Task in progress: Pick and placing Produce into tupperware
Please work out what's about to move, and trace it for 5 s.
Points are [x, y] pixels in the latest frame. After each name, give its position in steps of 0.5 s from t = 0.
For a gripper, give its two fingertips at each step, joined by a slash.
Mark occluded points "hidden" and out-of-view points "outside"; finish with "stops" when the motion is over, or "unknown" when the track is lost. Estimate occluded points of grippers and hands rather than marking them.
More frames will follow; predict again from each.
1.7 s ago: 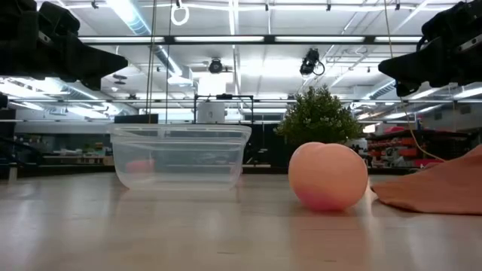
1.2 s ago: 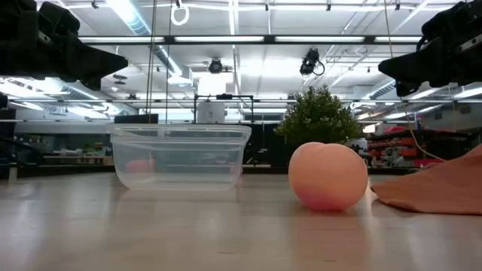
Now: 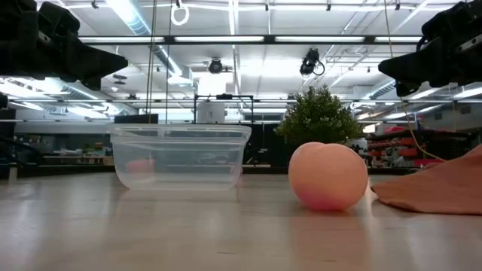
robot's left gripper: [127, 65]/[126, 63] [128, 65]/[125, 63] [128, 65]/[125, 63] [128, 65]/[125, 63] [127, 65]/[125, 63] [127, 65]/[126, 63] [127, 65]/[126, 63] [124, 20]/[123, 18] outside outside outside
robot's right gripper: [380, 68]/[380, 68] [380, 68]/[380, 68] [380, 68]/[380, 68] [380, 68]/[380, 68] [380, 68]/[380, 68] [380, 68]/[380, 68] [380, 68]/[380, 68] [380, 68]/[380, 68] [380, 68]/[380, 68] [380, 65]/[380, 65] [387, 8]/[387, 8]

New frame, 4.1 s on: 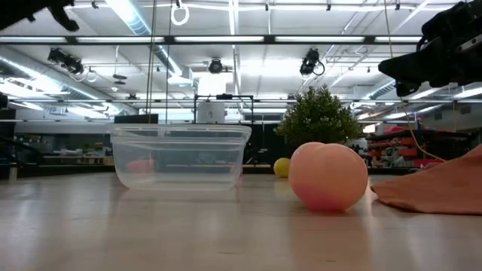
robot's left gripper: outside outside outside outside outside [181, 22]/[183, 20] [164, 89]/[166, 88] [149, 135]/[152, 135] [147, 141]/[148, 142] [135, 155]/[137, 159] [141, 163]/[141, 167]
robot's right gripper: [380, 68]/[380, 68] [379, 60]/[379, 60] [388, 3]/[388, 3] outside outside outside outside outside outside stops

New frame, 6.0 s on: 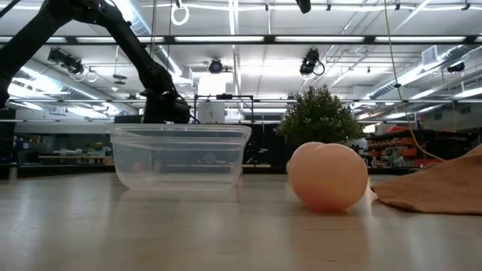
orange toy carrot: [148, 166] [161, 154] [178, 131] [201, 102] [217, 80] [220, 66] [223, 51] [205, 79] [188, 107] [178, 130] [179, 145]
robot's left gripper: [142, 170]/[144, 173] [153, 161]/[156, 163] [175, 132]/[179, 132] [191, 112]/[194, 111] [217, 86]/[220, 81] [224, 74]/[228, 65] [211, 68]/[214, 59] [187, 95]/[185, 89] [166, 131]/[164, 127] [172, 146]/[169, 143] [175, 156]/[171, 154]

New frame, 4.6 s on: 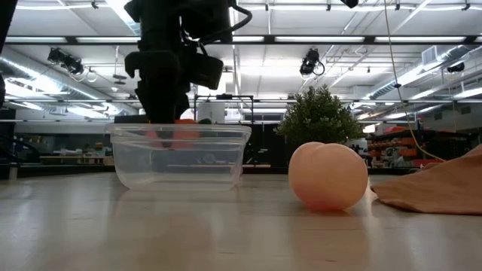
orange toy carrot: [178, 133] [179, 148] [174, 164] [174, 166] [171, 168] [163, 169] stops
robot's left gripper: [172, 149]/[169, 146] [173, 163]/[168, 162] [167, 177]/[161, 179] [168, 178]/[161, 179] [169, 166]/[161, 165] [197, 106]/[191, 97] [217, 89]/[214, 81] [213, 106]/[213, 101] [213, 127]/[213, 124] [226, 127]/[228, 126] [235, 135]/[240, 134]

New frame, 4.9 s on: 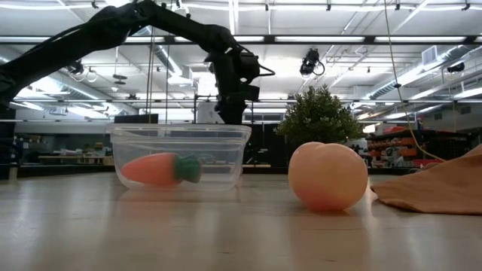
robot's left gripper: [233, 133]/[238, 133] [237, 151]/[244, 151] [232, 156]/[240, 158] [227, 165]/[236, 166] [233, 167]/[242, 167] [233, 166]/[242, 167] [232, 168]/[241, 168] [233, 168]/[241, 168] [234, 168]/[241, 168] [235, 168]/[240, 168] [228, 168]/[232, 167]

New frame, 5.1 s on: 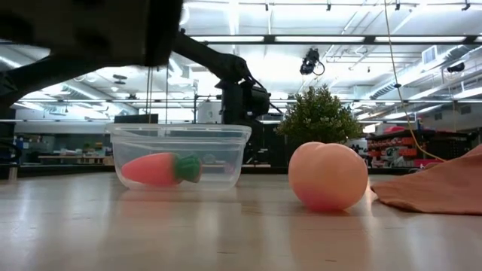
pink-red toy strawberry: [229, 167] [218, 142] [222, 97] [228, 58] [206, 80] [181, 117] [175, 151] hidden hidden hidden hidden
robot's left gripper: [228, 166]/[232, 165] [217, 139]/[221, 138] [221, 97]/[225, 92] [230, 59]/[234, 50] [207, 90]/[209, 82] [181, 119]/[182, 113] [173, 153]/[173, 150] [169, 164]/[167, 163] [169, 164]/[166, 163] [169, 164]/[166, 163] [168, 175]/[165, 174]

